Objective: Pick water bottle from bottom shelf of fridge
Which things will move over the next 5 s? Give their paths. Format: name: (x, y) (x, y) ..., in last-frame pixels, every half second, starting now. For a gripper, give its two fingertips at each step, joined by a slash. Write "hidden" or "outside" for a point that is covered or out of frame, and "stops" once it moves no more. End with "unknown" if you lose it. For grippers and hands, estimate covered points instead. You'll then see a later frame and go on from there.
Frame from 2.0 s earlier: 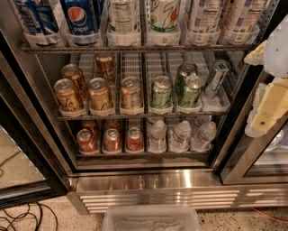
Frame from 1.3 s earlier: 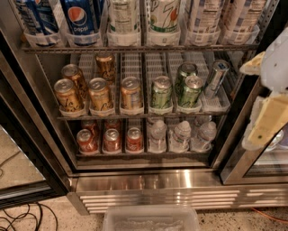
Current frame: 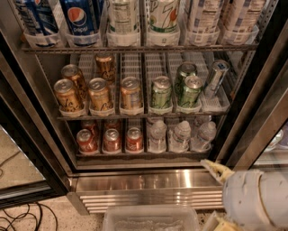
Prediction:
robot gripper: (202, 229)/(201, 162) (182, 229)/(200, 175) (164, 229)/(201, 177) (153, 229)/(201, 177) (152, 229)/(198, 179) (150, 229)/(194, 181) (142, 229)/(190, 181) (140, 225)/(189, 179) (137, 219)/(185, 176) (133, 214)/(180, 173) (128, 203)/(174, 168)

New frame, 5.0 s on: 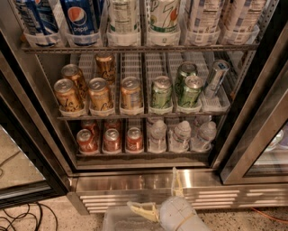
robot gripper: (128, 203)/(174, 168) (126, 196)/(172, 163) (125, 188)/(171, 157) (128, 179)/(170, 155) (130, 173)/(171, 153) (133, 167)/(172, 151) (137, 160)/(171, 148) (138, 157)/(167, 147) (137, 155)/(166, 145) (136, 154)/(166, 143) (136, 153)/(165, 141)

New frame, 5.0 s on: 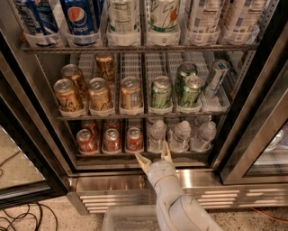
robot gripper: (136, 153)/(165, 141) (131, 157)/(172, 142) (130, 157)/(174, 141) (133, 152)/(170, 139) (135, 147)/(166, 138) (136, 146)/(167, 137) (140, 142)/(167, 137) (143, 140)/(167, 137) (144, 138)/(168, 135) (145, 137)/(168, 134) (146, 135)/(168, 132)

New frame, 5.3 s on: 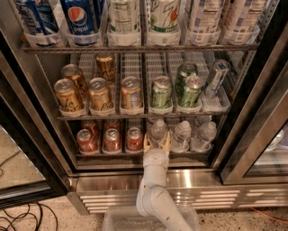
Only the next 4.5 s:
clear water bottle: (158, 134) (158, 137) (159, 139) (159, 141) (159, 142) (160, 143) (160, 146) (166, 163) (197, 176) (211, 182)
clear water bottle: (155, 125) (155, 125) (155, 125) (155, 125) (155, 125) (155, 125) (155, 127) (156, 134) (157, 136) (157, 136)
robot gripper: (147, 134)/(169, 131) (147, 136)/(169, 133) (148, 138)/(169, 135) (149, 139)/(169, 137) (149, 140)/(169, 138) (149, 141)/(170, 138) (148, 144)/(171, 141) (152, 162)/(176, 156) (181, 176)/(204, 171) (195, 184)/(216, 177)

